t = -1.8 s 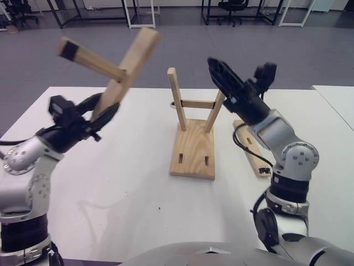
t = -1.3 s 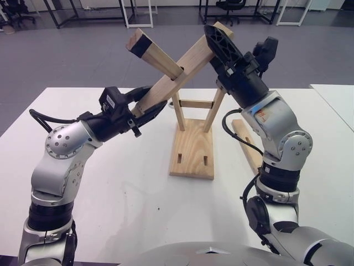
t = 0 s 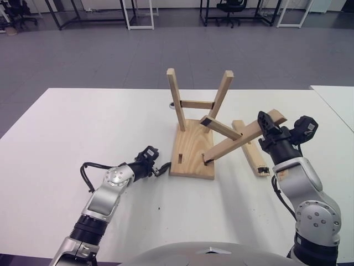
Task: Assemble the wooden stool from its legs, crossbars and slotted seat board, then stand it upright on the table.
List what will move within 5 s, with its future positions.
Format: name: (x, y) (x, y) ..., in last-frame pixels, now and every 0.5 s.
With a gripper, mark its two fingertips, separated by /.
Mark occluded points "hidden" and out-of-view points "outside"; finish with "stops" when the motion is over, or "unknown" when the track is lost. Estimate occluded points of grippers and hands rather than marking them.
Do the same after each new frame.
wooden seat board with two legs: (195, 134) (202, 137) (204, 135) (206, 132) (206, 131) (207, 131) (207, 131) (207, 131) (207, 131) (201, 131) (195, 130)
wooden leg with crossbar: (239, 135) (247, 136) (244, 134) (241, 132) (240, 132) (241, 132) (241, 132) (241, 132) (241, 132) (228, 133) (217, 133)
slotted wooden leg: (252, 148) (252, 148) (252, 148) (252, 148) (251, 147) (245, 113) (203, 29) (178, 37) (160, 78) (149, 131) (150, 134)
left gripper: (157, 156)/(171, 163) (164, 156)/(179, 164) (150, 135)/(168, 142) (136, 113)/(156, 119) (139, 106)/(160, 111) (143, 69)/(163, 74) (146, 0)/(162, 0) (145, 0)/(158, 0) (136, 50)/(147, 49) (134, 113)/(142, 110) (135, 117)/(143, 115)
right gripper: (260, 111)/(268, 115) (263, 109)/(273, 112) (276, 85)/(294, 87) (288, 62)/(315, 62) (245, 153)/(262, 151) (247, 129)/(261, 121) (217, 60)/(234, 39) (202, 71)/(218, 46) (229, 101)/(246, 78) (233, 150)/(245, 135) (213, 159)/(225, 142)

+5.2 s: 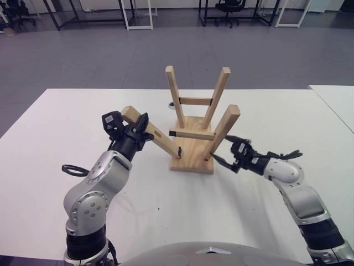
wooden seat board with two legs: (195, 130) (193, 129) (192, 127) (192, 126) (191, 126) (193, 125) (195, 125) (192, 132) (189, 143) (190, 149) (187, 154)
wooden leg with crossbar: (216, 133) (213, 132) (211, 132) (211, 130) (210, 130) (215, 128) (218, 128) (199, 141) (169, 159) (179, 161) (211, 162)
slotted wooden leg: (152, 132) (158, 129) (164, 126) (164, 124) (164, 124) (168, 124) (170, 126) (158, 127) (140, 127) (142, 134) (143, 150)
left gripper: (138, 115)/(147, 113) (145, 111)/(155, 109) (152, 107)/(164, 106) (147, 93)/(166, 90) (152, 93)/(173, 89) (129, 35)/(159, 33) (132, 27)/(161, 29) (123, 79)/(145, 82) (92, 125)/(113, 127) (123, 168)/(139, 174) (126, 169)/(142, 175)
right gripper: (212, 155)/(224, 137) (204, 133)/(219, 114) (195, 112)/(214, 91) (186, 114)/(195, 96) (176, 115)/(180, 98) (191, 62)/(214, 37) (208, 49)/(236, 27) (204, 104)/(217, 86) (199, 144)/(205, 122) (223, 154)/(234, 141) (223, 178)/(233, 163)

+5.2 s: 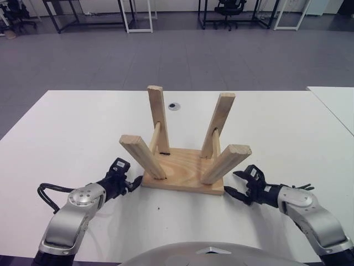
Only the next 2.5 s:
wooden seat board with two legs: (186, 156) (187, 163) (187, 168) (192, 158) (197, 136) (189, 139)
wooden leg with crossbar: (225, 162) (216, 128) (216, 134) (222, 125) (227, 128) (214, 140)
slotted wooden leg: (143, 157) (156, 130) (156, 134) (157, 123) (163, 119) (156, 138)
left gripper: (128, 169)/(143, 176) (126, 162)/(136, 179) (137, 172)/(142, 192) (145, 152)/(149, 165) (144, 119)/(150, 117) (128, 114)/(136, 123)
right gripper: (223, 187)/(233, 172) (240, 176)/(245, 156) (234, 188)/(236, 168) (233, 167)/(238, 153) (246, 131)/(249, 133) (265, 112)/(254, 130)

